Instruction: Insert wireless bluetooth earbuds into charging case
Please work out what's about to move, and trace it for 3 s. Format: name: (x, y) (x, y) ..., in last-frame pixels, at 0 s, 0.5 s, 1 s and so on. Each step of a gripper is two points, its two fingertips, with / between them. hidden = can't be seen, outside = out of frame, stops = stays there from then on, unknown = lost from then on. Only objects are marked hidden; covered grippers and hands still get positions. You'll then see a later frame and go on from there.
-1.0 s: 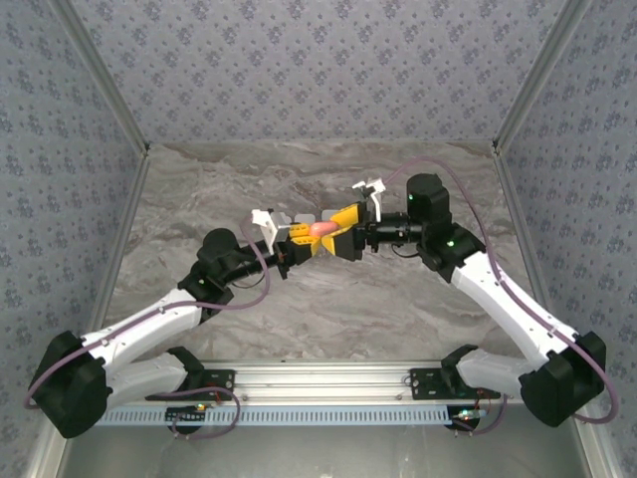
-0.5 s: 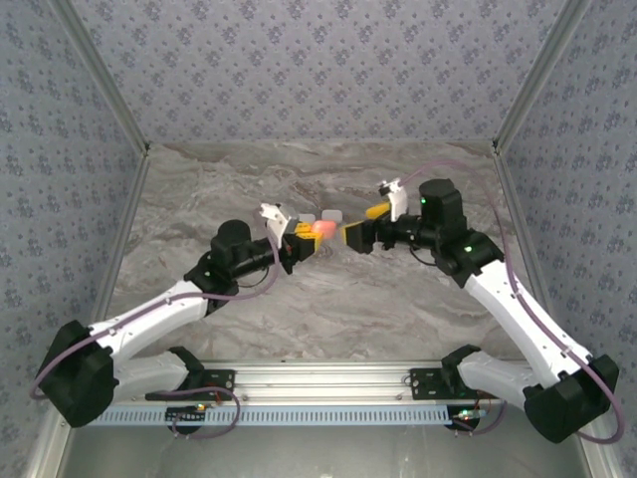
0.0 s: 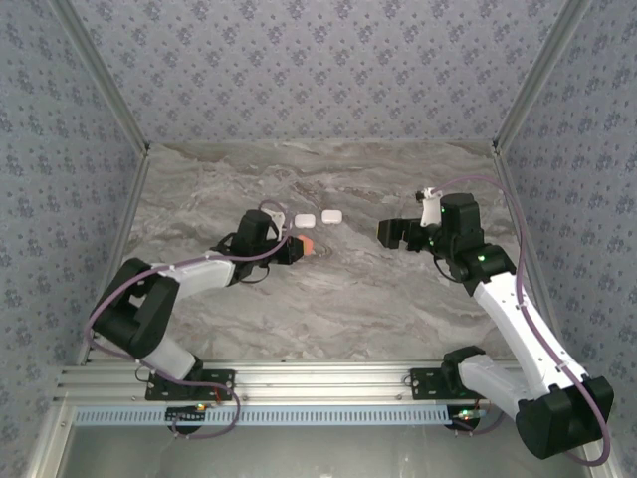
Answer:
robot's left gripper: (301, 244)/(305, 244) (306, 250)/(311, 249) (275, 238)/(293, 235) (201, 222)/(235, 215) (178, 237)/(214, 232) (182, 234)/(217, 232) (181, 224)/(215, 221)
robot's right gripper: (380, 225)/(412, 222) (382, 225)/(414, 224) (409, 220)/(444, 222) (444, 252)/(479, 264) (436, 239)/(472, 243) (420, 232)/(454, 232) (423, 228)/(457, 228)

